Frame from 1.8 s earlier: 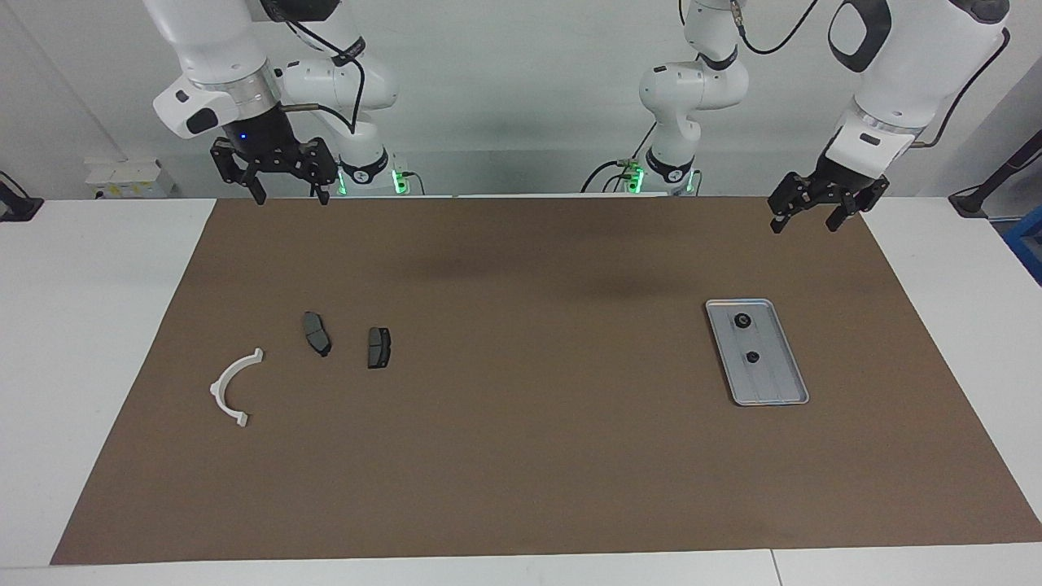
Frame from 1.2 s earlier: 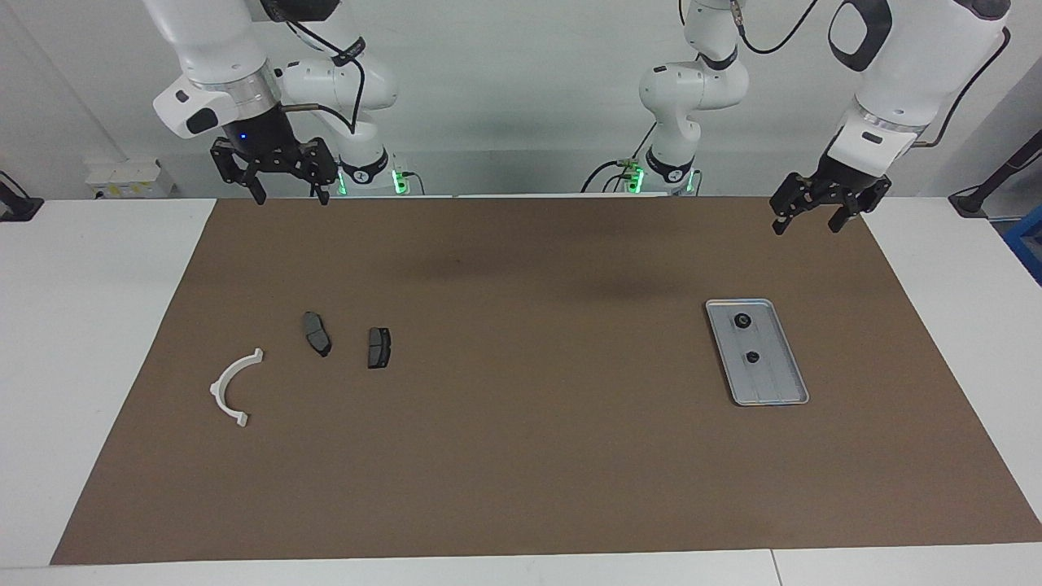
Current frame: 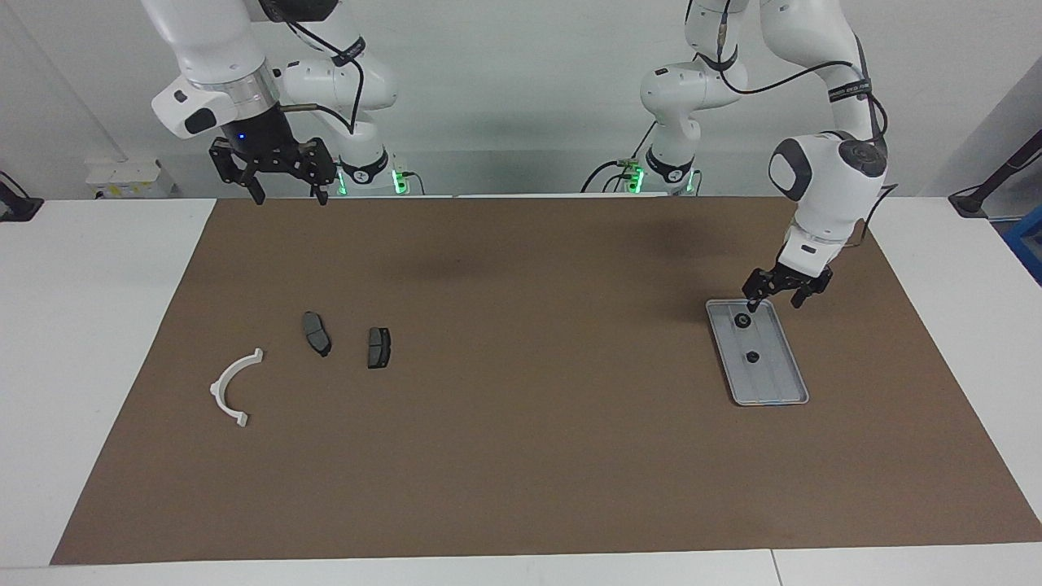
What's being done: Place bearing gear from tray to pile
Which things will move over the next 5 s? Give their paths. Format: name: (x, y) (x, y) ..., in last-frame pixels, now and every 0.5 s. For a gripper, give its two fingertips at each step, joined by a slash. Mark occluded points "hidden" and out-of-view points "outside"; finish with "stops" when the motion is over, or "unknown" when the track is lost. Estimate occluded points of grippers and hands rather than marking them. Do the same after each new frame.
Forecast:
larger black bearing gear: (742, 321) (742, 321) (742, 321) (742, 321) (742, 321) (750, 320) (731, 313) (609, 313) (581, 344) (573, 354) (571, 357)
robot's left gripper: (754, 311)/(795, 306) (739, 322)/(779, 317) (731, 320)/(770, 316) (729, 320)/(764, 316) (736, 323)/(751, 321) (744, 324)/(759, 322) (723, 315)/(740, 311) (596, 318)/(612, 313) (574, 351)/(589, 345) (568, 360)/(583, 355) (565, 364)/(578, 359)
robot's right gripper: (263, 200)/(321, 201) (262, 201)/(320, 202) (260, 202)/(318, 203) (262, 204)/(319, 205) (275, 243)/(330, 244) (281, 270)/(333, 272) (274, 270)/(326, 273) (268, 270)/(320, 274) (275, 297)/(326, 300) (318, 326)/(366, 329) (337, 333)/(384, 339)

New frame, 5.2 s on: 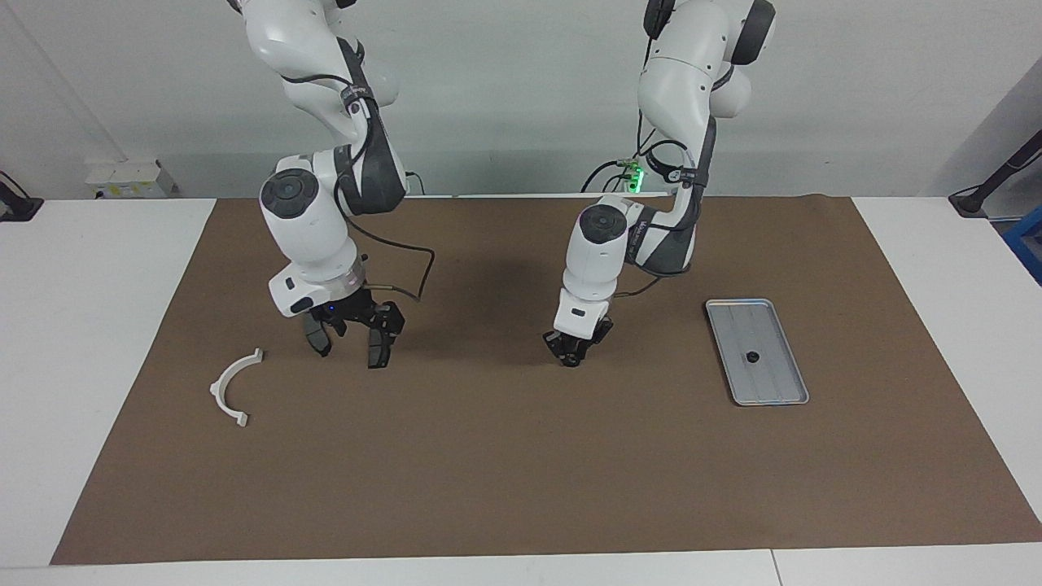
larger black bearing gear: (571, 358) (575, 358) (575, 358) (575, 358) (575, 358) (575, 358) (575, 358) (575, 358) (572, 359) (542, 358) (400, 367)
smaller black bearing gear: (752, 356) (752, 356) (752, 356) (752, 356) (752, 356) (752, 356) (752, 356) (778, 338) (756, 324) (728, 314) (683, 310)
robot's left gripper: (565, 364)/(578, 359) (588, 359)/(620, 346) (749, 328)/(795, 316) (767, 350)/(810, 341) (745, 358)/(782, 351) (737, 358)/(772, 351) (749, 358)/(759, 356) (779, 343)/(791, 341) (727, 311)/(739, 308) (727, 314)/(739, 311) (695, 311)/(708, 308)
robot's right gripper: (344, 333)/(390, 340) (356, 331)/(401, 340) (425, 319)/(468, 330) (487, 319)/(530, 333) (535, 333)/(576, 351) (553, 341)/(594, 357) (554, 347)/(594, 363) (555, 351)/(590, 366) (567, 359)/(582, 365) (540, 362)/(555, 369) (367, 360)/(388, 361)

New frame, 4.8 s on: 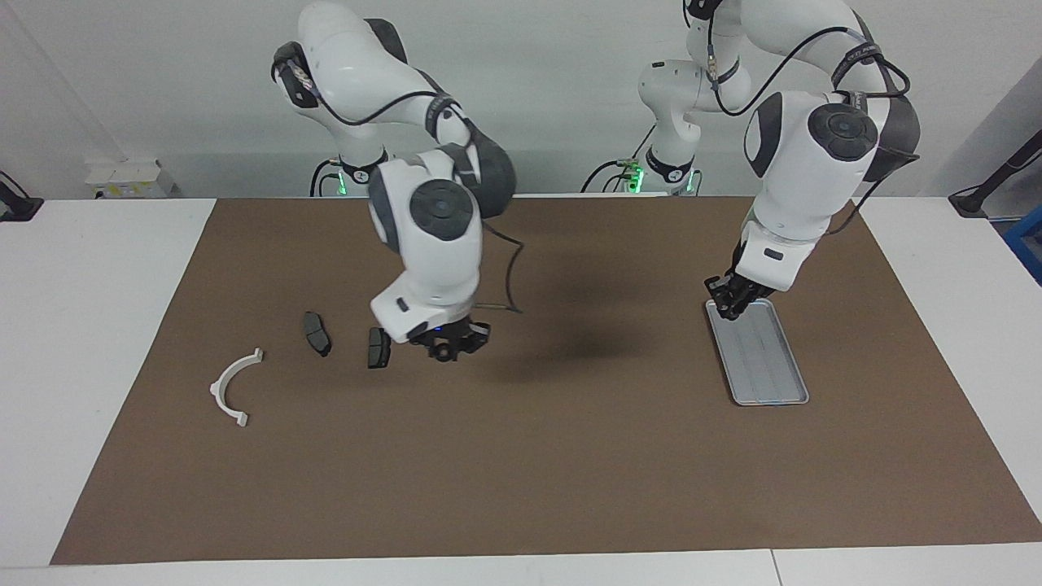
larger black bearing gear: (443, 352) (326, 394) (322, 407) (326, 413) stops
smaller black bearing gear: (728, 314) (605, 304) (570, 332) (556, 353) (556, 358) (558, 358) stops
robot's left gripper: (725, 314)/(737, 311) (601, 304)/(613, 301) (552, 344)/(563, 340) (553, 358)/(563, 355) (552, 360)/(562, 357) (550, 362)/(563, 359) (587, 361)/(627, 347) (750, 339)/(797, 324) (819, 230)/(872, 217) (790, 222)/(840, 211) (820, 226)/(870, 214)
robot's right gripper: (434, 354)/(453, 357) (311, 396)/(331, 395) (312, 411)/(331, 410) (318, 417)/(336, 416) (304, 395)/(351, 392) (320, 343)/(374, 342) (383, 315)/(434, 323) (485, 300)/(530, 315) (536, 328)/(578, 346) (548, 348)/(588, 366) (548, 354)/(585, 370)

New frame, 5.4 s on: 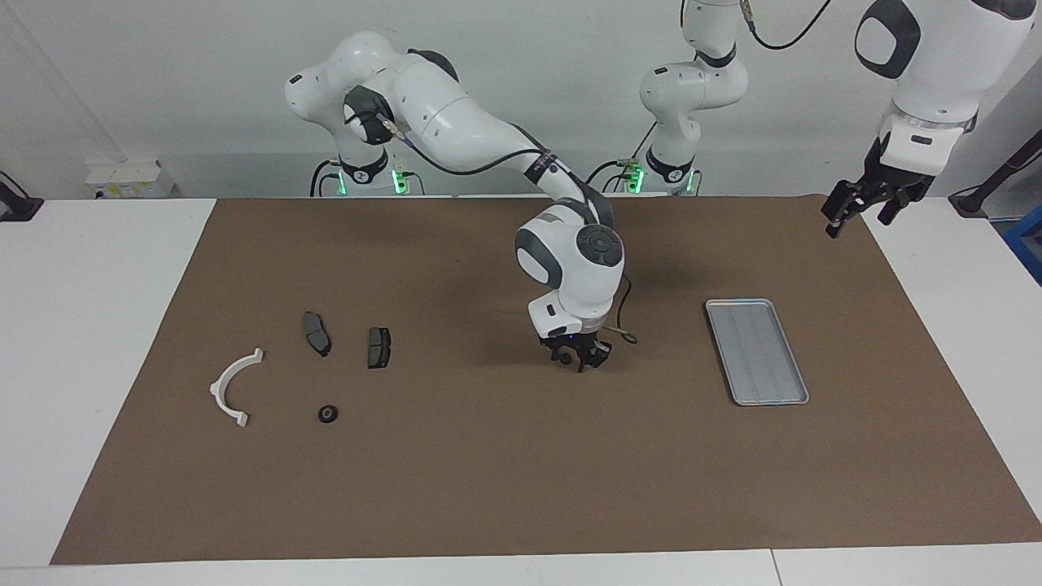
smaller black bearing gear: (565, 358) (568, 361) (459, 372) (368, 410) stops
robot's left gripper: (836, 233)/(884, 220) (831, 238)/(881, 226) (823, 233)/(872, 222) (820, 227)/(869, 216) (815, 225)/(864, 215) (796, 225)/(845, 219) stops
robot's right gripper: (554, 359)/(580, 370) (562, 363)/(572, 368) (464, 373)/(476, 376) (357, 415)/(369, 415) (361, 419)/(373, 419) (363, 420)/(375, 420) (344, 416)/(390, 418) (321, 401)/(373, 404) (286, 336)/(342, 335) (262, 215)/(321, 212) (257, 169)/(317, 167)

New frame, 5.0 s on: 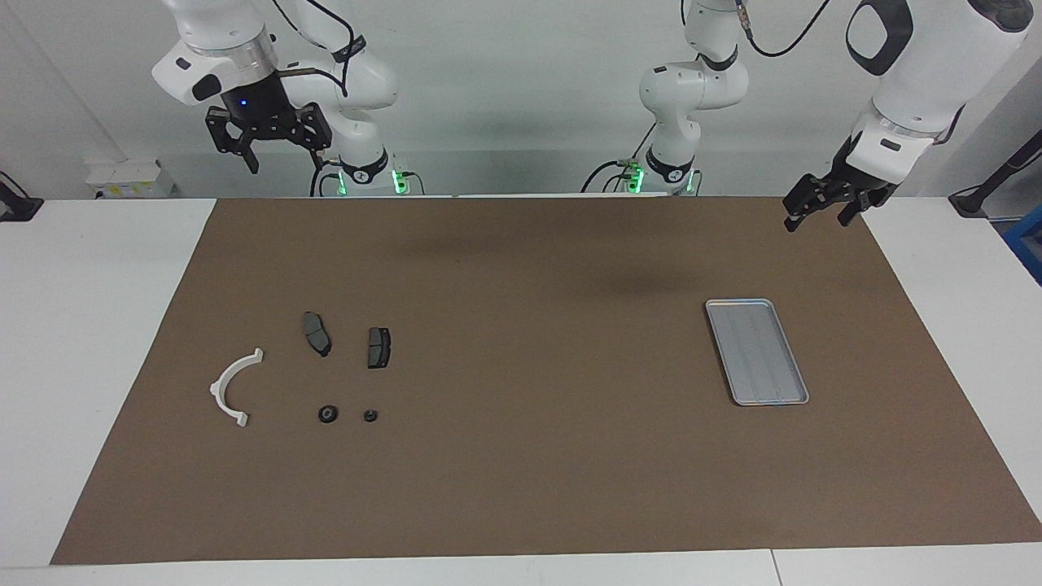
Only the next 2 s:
robot's right gripper: (257, 169)/(316, 167) (258, 188)/(316, 186) (254, 191)/(312, 189) stops

